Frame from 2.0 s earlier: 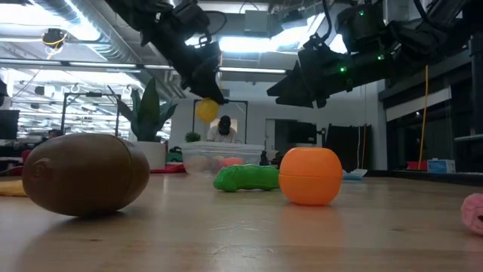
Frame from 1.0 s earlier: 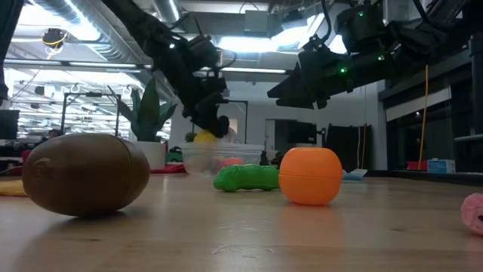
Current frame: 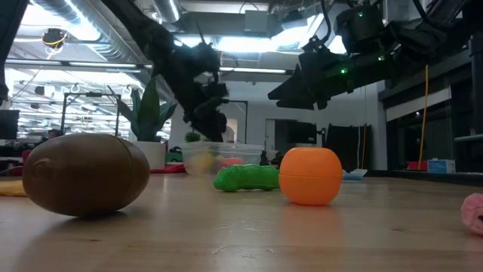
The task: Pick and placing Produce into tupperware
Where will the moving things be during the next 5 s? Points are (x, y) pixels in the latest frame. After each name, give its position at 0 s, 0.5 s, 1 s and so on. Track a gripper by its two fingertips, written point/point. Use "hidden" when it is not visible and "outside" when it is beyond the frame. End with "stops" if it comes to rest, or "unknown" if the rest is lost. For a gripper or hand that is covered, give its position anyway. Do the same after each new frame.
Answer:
robot's left gripper: (217, 142)/(221, 142) (222, 84)/(224, 82) (193, 44)/(192, 41) (169, 37)/(164, 33) (165, 33)/(159, 25) (140, 45)/(126, 29) (116, 62)/(98, 48) (61, 113)/(32, 102) (34, 155)/outside (38, 190)/(0, 196) (32, 197)/(5, 203)
robot's right gripper: (269, 97)/(277, 105) (268, 93)/(275, 99) (265, 76)/(268, 84) (265, 64)/(266, 72) (265, 65)/(266, 73) (265, 64)/(266, 74) (266, 62)/(266, 72) (266, 58)/(265, 67) stops

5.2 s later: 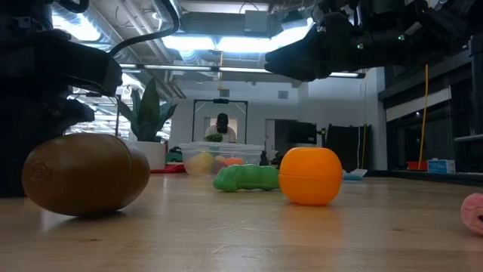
yellow toy banana: hidden (33, 157) (70, 114) (105, 82) (132, 67) (138, 72) (144, 78) (148, 84) (157, 91) (183, 97) (214, 98)
robot's left gripper: (26, 198)/(10, 202) (19, 196)/(18, 196) (71, 121)/(71, 121) (123, 57)/(123, 56) (136, 68)/(136, 68) (137, 70)/(137, 70) (150, 80)/(150, 80) (151, 84)/(151, 84) (159, 93)/(159, 93) (185, 98)/(185, 98) (216, 98)/(216, 98)

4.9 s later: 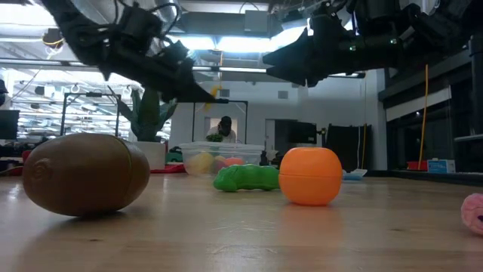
yellow toy banana: (212, 97) (225, 98) (228, 116) (231, 134) (233, 151) (235, 162) (237, 164) stops
robot's left gripper: (213, 100)/(213, 100) (227, 103)/(227, 103) (225, 114)/(225, 114) (235, 133)/(235, 133) (236, 149)/(236, 149) (240, 148)/(242, 147) (235, 111)/(237, 109) (222, 67)/(221, 62) (188, 35)/(180, 27) (161, 31)/(148, 24) (151, 38)/(136, 30)
robot's right gripper: (263, 61)/(267, 72) (263, 61)/(267, 72) (264, 61)/(266, 72) (264, 61)/(266, 72) (264, 61)/(266, 72) (264, 61)/(266, 72) (264, 60)/(266, 72) (265, 65)/(266, 78) (271, 56)/(265, 68) (274, 71)/(263, 82) (283, 69)/(272, 84)

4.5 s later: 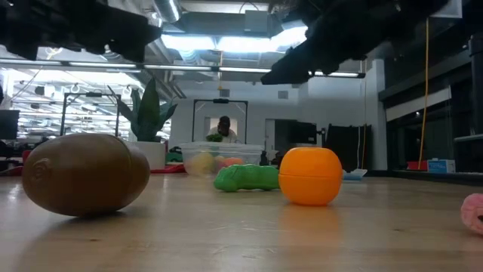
green toy pea pod: (249, 178) (249, 178) (249, 178) (249, 178) (249, 178) (249, 178) (248, 178) (240, 154) (234, 117) (245, 97) (246, 96)
robot's left gripper: (161, 31)/(148, 24) (151, 38)/(136, 30) (149, 42)/(136, 34) (148, 42)/(138, 36) (147, 42)/(139, 37) (146, 41)/(140, 38) (145, 40)/(142, 39) (144, 40)/(143, 39) (144, 40)/(142, 39) (162, 54)/(158, 52) (166, 59)/(162, 56)
robot's right gripper: (274, 71)/(263, 82) (283, 69)/(272, 84) (273, 128)/(263, 131) (271, 156)/(261, 160) (267, 183)/(255, 187) (263, 181)/(254, 187) (263, 184)/(258, 187) (252, 174)/(249, 178) (238, 110)/(236, 116) (253, 104)/(252, 108) (249, 101)/(249, 106)

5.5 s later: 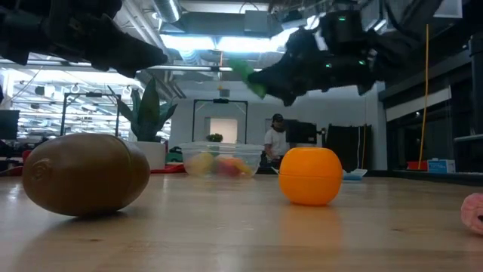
green toy pea pod: (248, 77) (260, 50) (241, 39) (227, 45) (229, 49) (229, 48) (229, 48) (229, 48) (224, 49) (214, 53) (204, 63)
robot's left gripper: (167, 59)/(163, 55) (176, 46)/(174, 39) (193, 53)/(192, 47) (228, 54)/(230, 43) (241, 54)/(244, 43) (242, 49)/(244, 42) (243, 47)/(244, 41) (242, 42)/(243, 36) (238, 51)/(240, 46) (224, 51)/(225, 47) (211, 66)/(215, 63)
robot's right gripper: (248, 80)/(248, 86) (260, 53)/(258, 59) (238, 45)/(237, 51) (228, 49)/(227, 55) (228, 52)/(228, 58) (228, 51)/(228, 57) (228, 52)/(227, 58) (228, 49)/(227, 60) (229, 50)/(228, 61) (245, 56)/(243, 66) (277, 61)/(281, 69)

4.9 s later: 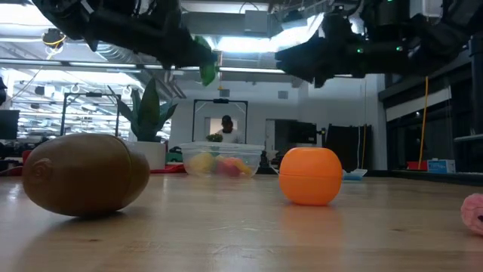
green toy pea pod: (205, 61) (201, 69) (203, 80) (215, 89) (224, 101) (228, 122) (227, 141) (221, 158) (219, 161) stops
robot's left gripper: (215, 61)/(217, 59) (207, 71)/(211, 69) (207, 85)/(211, 83) (222, 95)/(225, 93) (229, 104)/(232, 103) (235, 130)/(238, 130) (236, 136)/(239, 137) (233, 136)/(237, 138) (238, 130)/(241, 131) (216, 85)/(216, 82) (147, 65)/(142, 59)
robot's right gripper: (275, 57)/(275, 65) (277, 62)/(281, 69) (277, 67)/(281, 76) (277, 70)/(281, 79) (278, 75)/(281, 83) (278, 76)/(281, 83) (278, 78)/(281, 85) (279, 82)/(282, 89) (279, 83)/(282, 90) (278, 69)/(279, 75) (278, 66)/(279, 73)

